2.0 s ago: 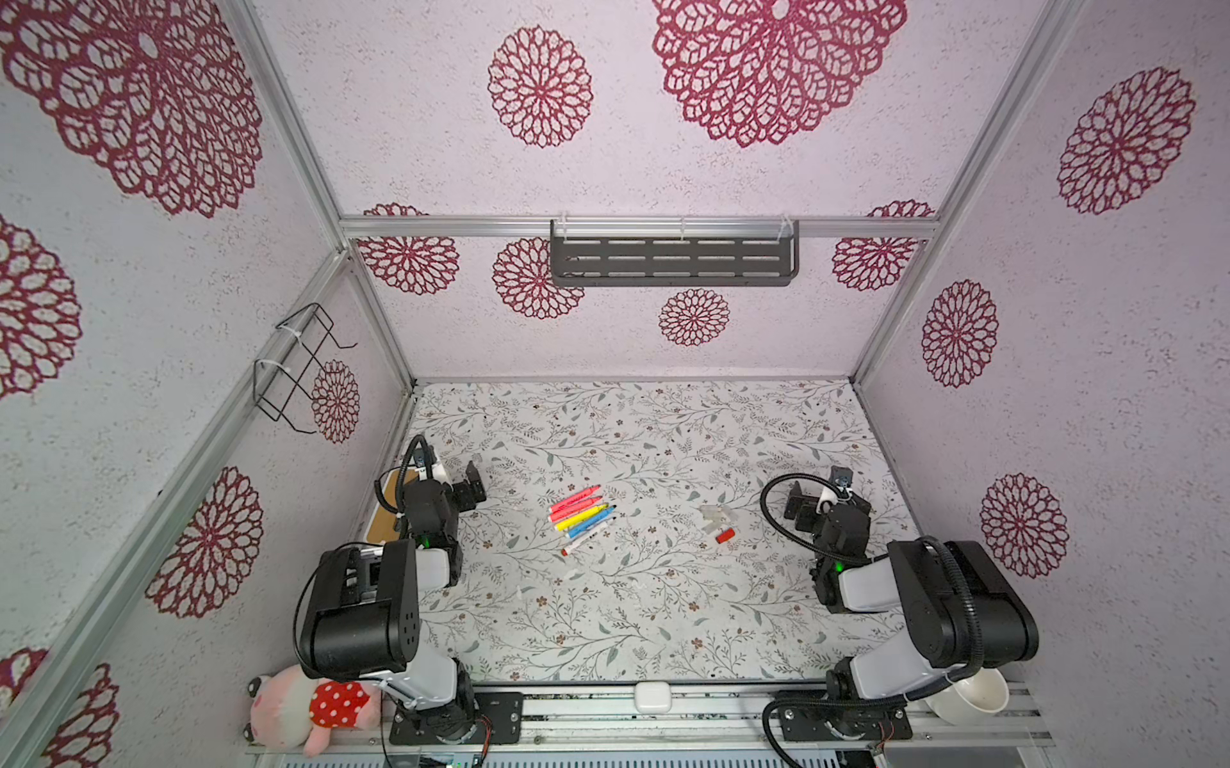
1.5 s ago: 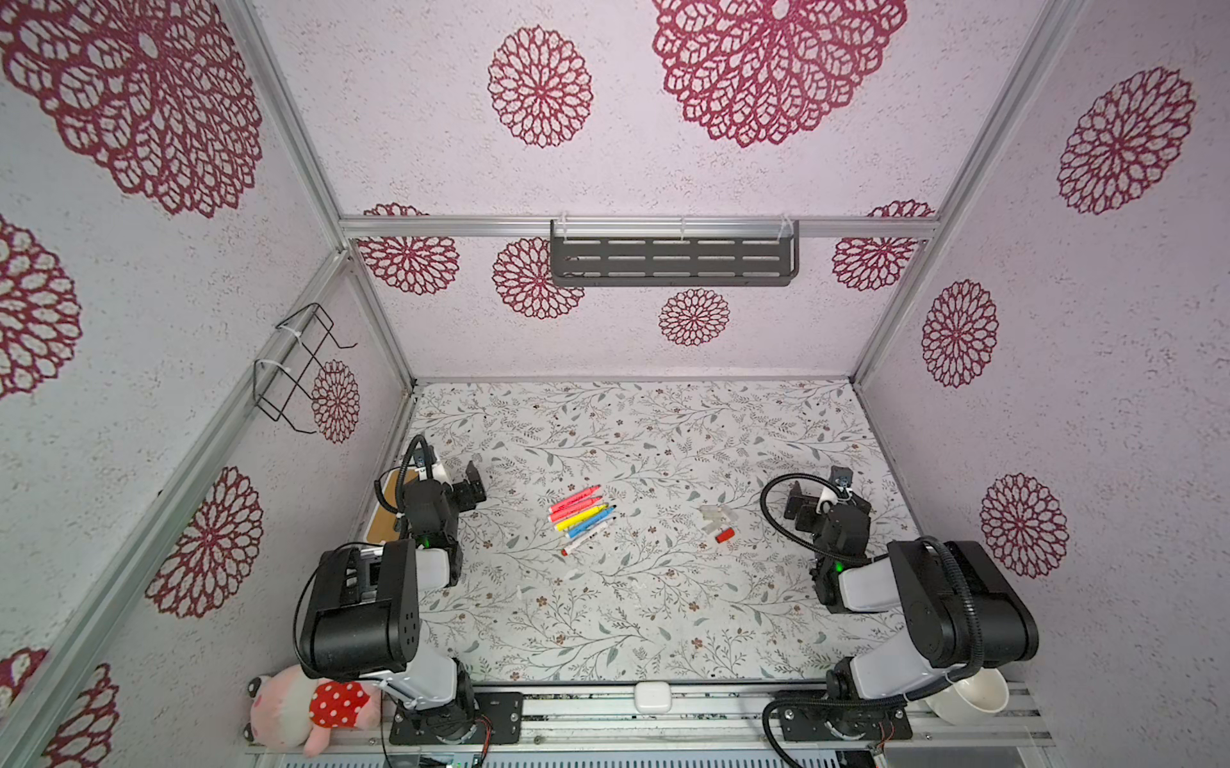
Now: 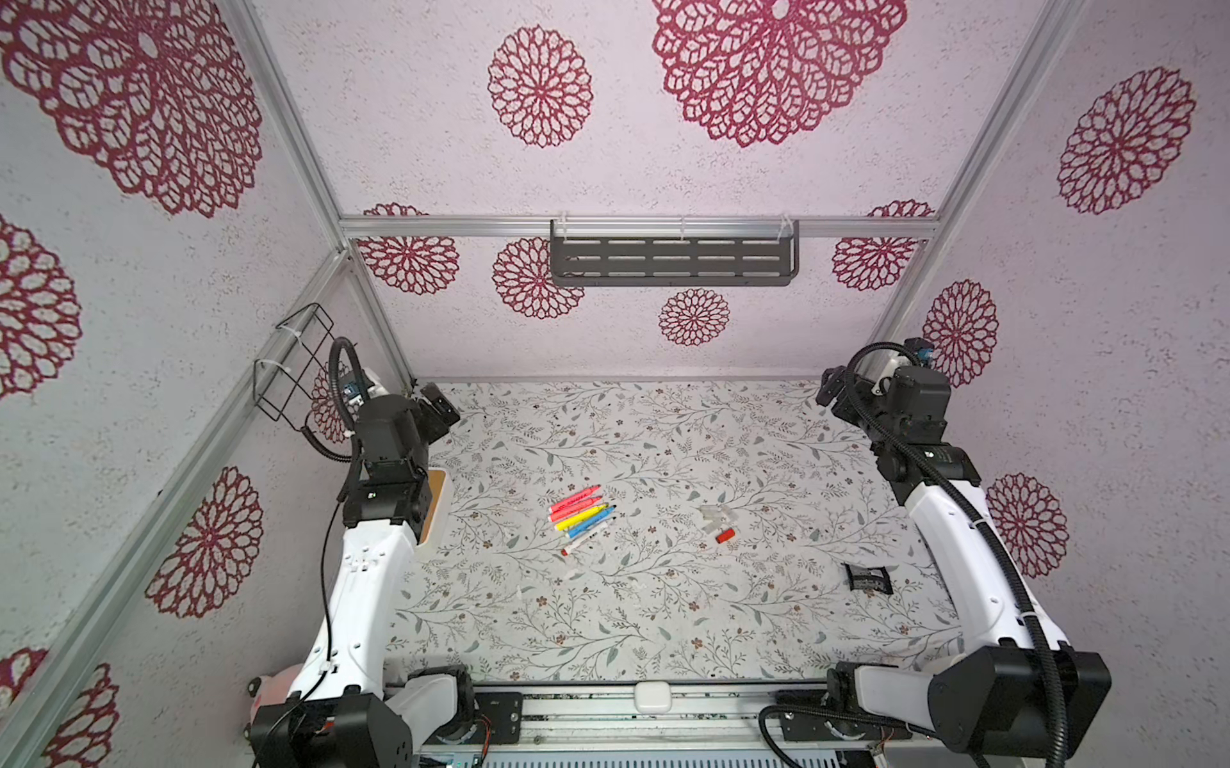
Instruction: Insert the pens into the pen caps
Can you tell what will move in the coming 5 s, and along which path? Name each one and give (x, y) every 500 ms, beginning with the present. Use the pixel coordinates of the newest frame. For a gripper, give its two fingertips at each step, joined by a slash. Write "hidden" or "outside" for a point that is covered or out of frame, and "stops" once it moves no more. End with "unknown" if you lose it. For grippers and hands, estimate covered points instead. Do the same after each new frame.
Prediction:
white marker pen: (584, 540) (584, 540) (584, 540) (584, 540) (586, 541) (591, 544) (600, 548) (605, 551) (612, 548) (622, 525) (628, 519)
robot's left gripper: (392, 418)/(439, 388) (533, 470)/(576, 462) (566, 516)/(602, 516) (567, 534)/(596, 535) (567, 545)/(592, 547) (576, 540)/(599, 544) (594, 548)/(606, 552) (597, 558)/(604, 560) (608, 565)/(614, 566) (619, 541)/(624, 543) (627, 527)/(633, 528)
robot's right gripper: (827, 373)/(873, 396) (748, 413)/(782, 428) (704, 477)/(737, 479) (698, 507)/(734, 508) (704, 525)/(733, 527) (704, 519)/(732, 521) (703, 512)/(731, 513) (703, 512)/(730, 514) (702, 516)/(730, 520) (677, 509)/(697, 510) (675, 505)/(689, 504)

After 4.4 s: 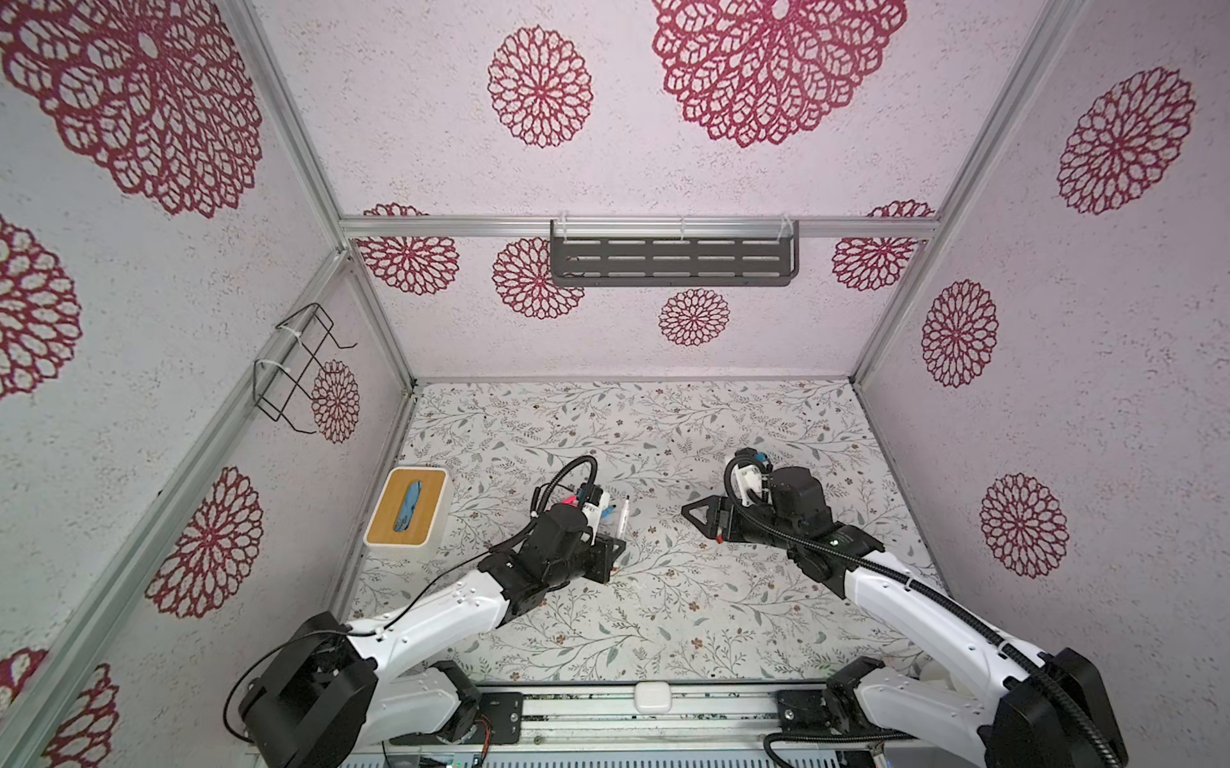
white marker pen: (621, 526) (627, 518) (635, 521) (641, 522) (643, 522) (645, 522) (643, 518) (637, 513) (617, 513) (592, 514) (583, 515)
robot's left gripper: (618, 545)/(624, 547) (624, 529)/(630, 531) (635, 529)/(640, 531) (641, 534)/(646, 536) (642, 534)/(648, 536) (642, 533)/(651, 537) (643, 530)/(656, 536) (645, 528)/(651, 531) (619, 520)/(626, 522) (589, 521)/(597, 522) (586, 525)/(594, 526)
robot's right gripper: (682, 511)/(704, 513) (675, 507)/(690, 506) (668, 506)/(680, 503) (643, 505)/(653, 502) (636, 509)/(643, 507) (638, 506)/(641, 505) (635, 502)/(638, 502) (633, 507)/(638, 505) (669, 499)/(690, 500) (735, 500)/(758, 512) (734, 517)/(756, 529)

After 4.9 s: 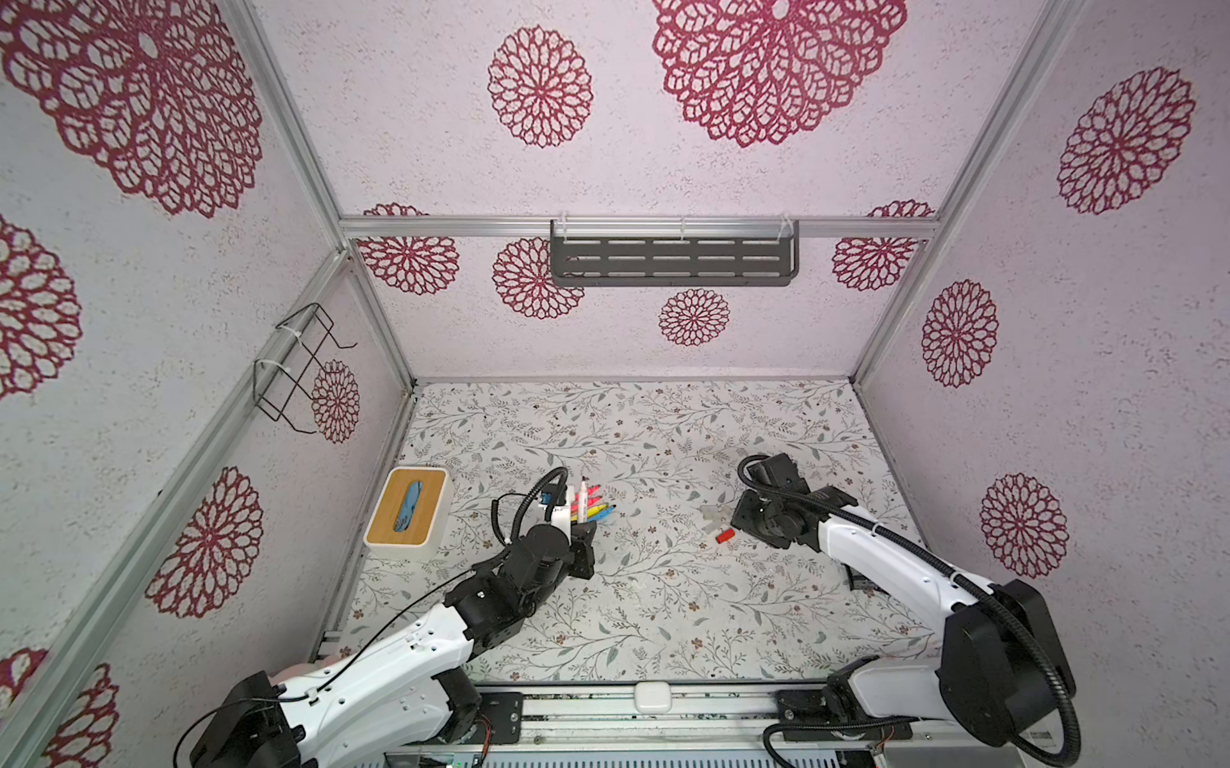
white marker pen: (582, 515) (584, 515) (586, 516) (584, 516) (582, 516) (585, 517) (617, 523) (656, 530) stops
red pen cap: (725, 536) (725, 536) (725, 536) (725, 536) (725, 537) (717, 524) (702, 494) (691, 478) (682, 478) stops
robot's left gripper: (586, 524)/(594, 525) (585, 528)/(593, 529) (590, 529)/(598, 531) (591, 528)/(598, 529) (589, 527)/(596, 529) (589, 527)/(597, 529) (618, 533)/(625, 536) (670, 548)/(676, 553) stops
robot's right gripper: (735, 515)/(757, 527) (728, 521)/(749, 534) (722, 521)/(743, 534) (719, 530)/(737, 540) (723, 533)/(732, 537) (717, 528)/(724, 531) (697, 486)/(702, 486) (686, 465)/(690, 464) (681, 468)/(684, 466) stops

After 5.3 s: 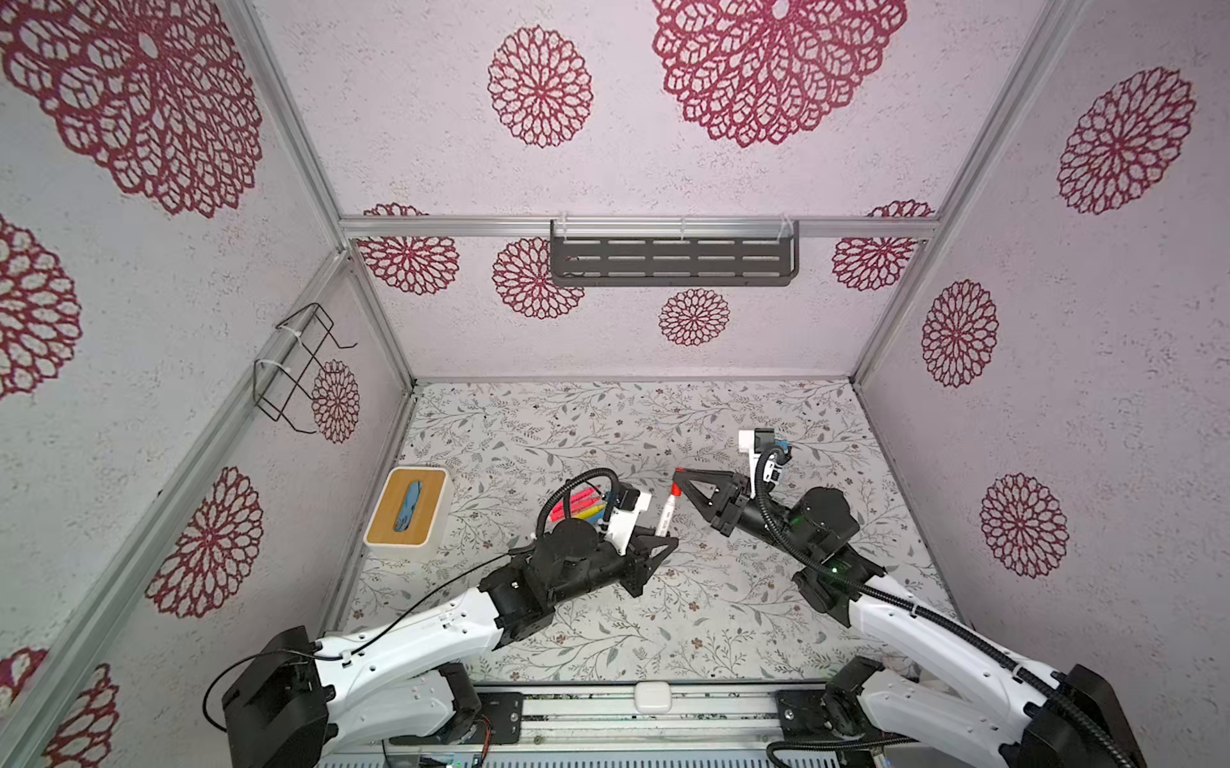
white marker pen: (661, 526) (657, 526) (655, 521) (653, 518) (650, 525) (643, 533) (633, 518) (629, 492) (632, 493) (647, 474) (671, 445)
red pen cap: (676, 484) (669, 490) (665, 483) (663, 480) (661, 487) (655, 497) (641, 484) (630, 461) (632, 464) (648, 442) (672, 409)
robot's left gripper: (670, 537)/(676, 542) (668, 532)/(674, 537) (664, 525)/(670, 530) (665, 525)/(671, 530) (660, 531)/(667, 535) (653, 534)/(659, 539) (650, 532)/(655, 537) (642, 504)/(648, 509) (647, 509)/(653, 514) (626, 494)/(652, 508) (608, 513)/(636, 521)
robot's right gripper: (674, 476)/(676, 474) (667, 482)/(669, 478) (664, 474)/(673, 466) (643, 466)/(653, 461) (641, 480)/(645, 477) (636, 487)/(641, 485) (627, 497)/(637, 491) (649, 493)/(664, 475) (619, 504)/(628, 495) (633, 486)/(637, 483) (664, 435)/(670, 435)

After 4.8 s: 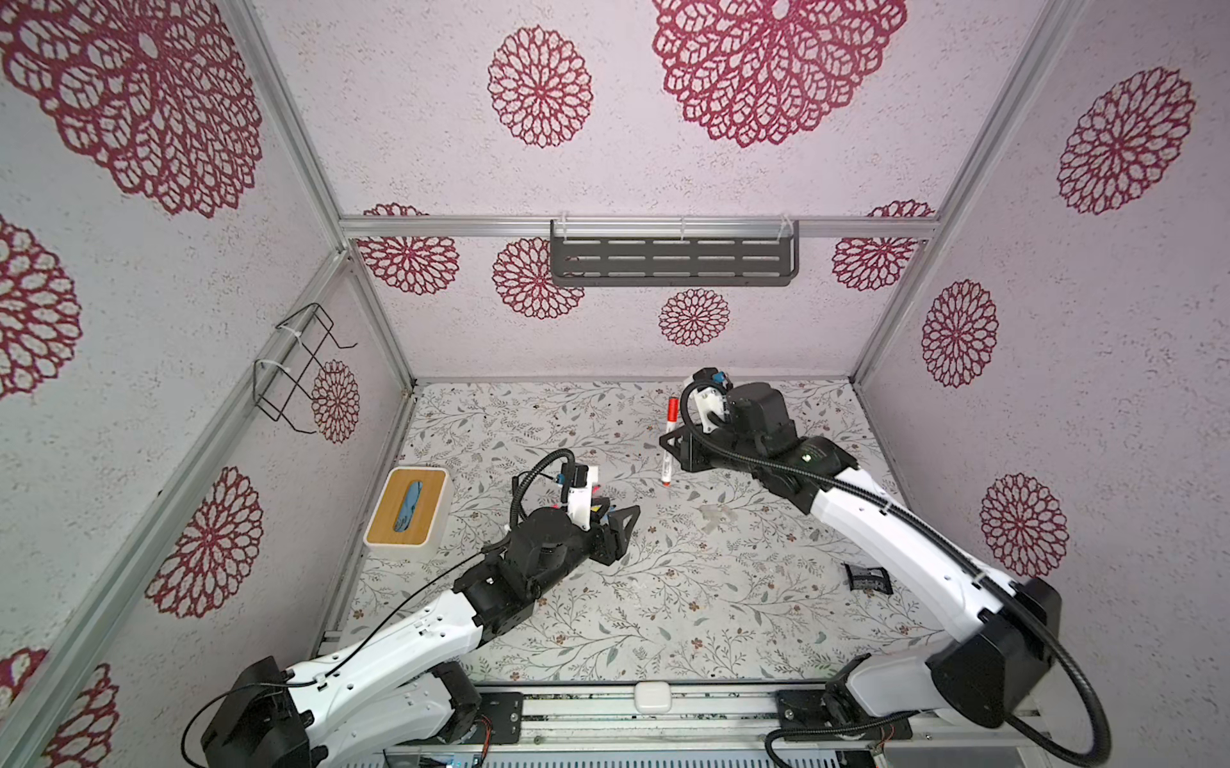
white marker pen: (669, 447) (675, 442) (682, 449) (692, 453) stops
red pen cap: (673, 411) (671, 407) hidden hidden hidden hidden (694, 426) stops
robot's left gripper: (610, 502)/(638, 510) (604, 519)/(632, 527) (599, 521)/(627, 529) (594, 523)/(622, 531) (588, 525)/(616, 532) (584, 522)/(613, 529) (574, 521)/(606, 527) (571, 508)/(598, 511) (578, 510)/(601, 513) (579, 522)/(600, 525) (579, 528)/(599, 532)
robot's right gripper: (662, 441)/(668, 440) (671, 433)/(677, 433) (680, 438)/(685, 438) (689, 445)/(694, 445) (696, 442)/(704, 443) (696, 430)/(710, 430) (688, 401)/(710, 400) (705, 447)/(730, 442) (716, 490)/(738, 482) (717, 503)/(740, 497) (720, 505)/(742, 499)

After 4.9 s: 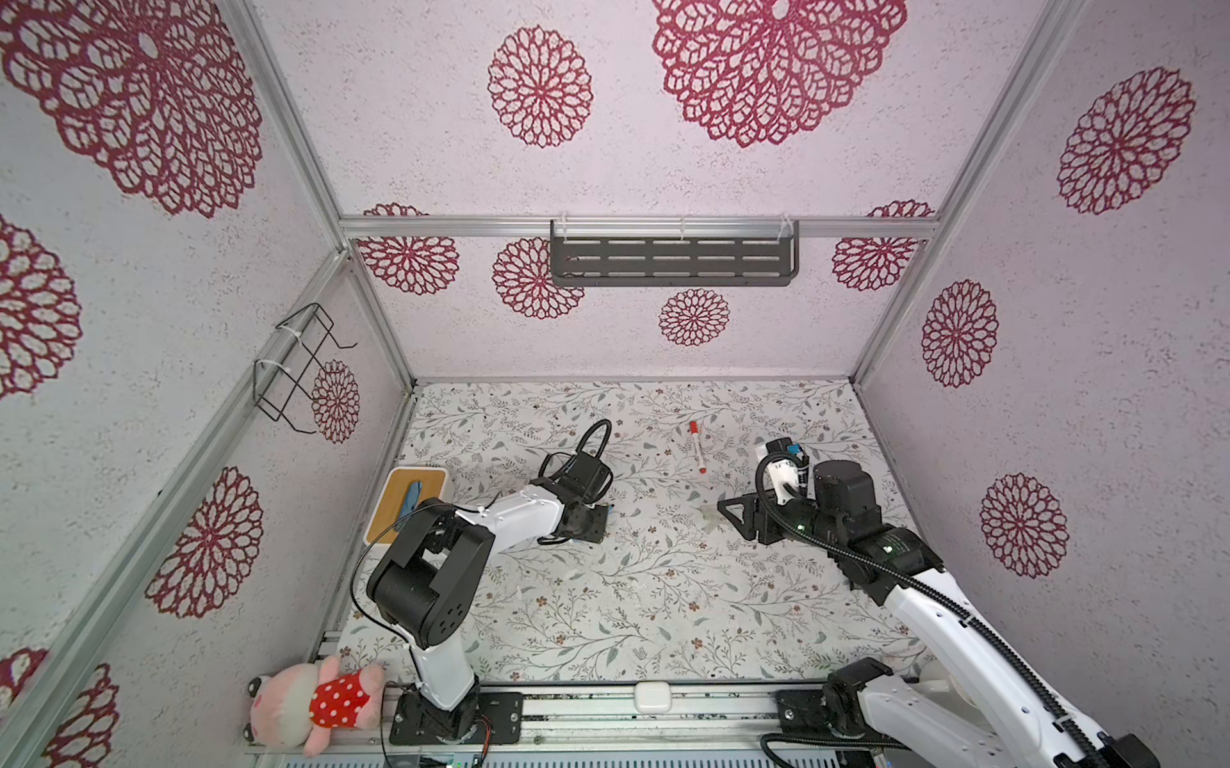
robot's left gripper: (578, 526)/(598, 530) (587, 539)/(604, 542) (598, 539)/(605, 542) (623, 549)/(630, 551) (650, 541)/(656, 544) (659, 544)/(665, 547) (661, 542)/(667, 545) (660, 537)/(677, 545) (663, 536)/(678, 543) (664, 535)/(674, 540) (660, 530)/(667, 532)
robot's right gripper: (719, 505)/(742, 499) (724, 504)/(747, 498) (730, 502)/(753, 497) (713, 524)/(736, 523) (684, 527)/(702, 527) (666, 519)/(681, 518) (660, 521)/(669, 521) stops

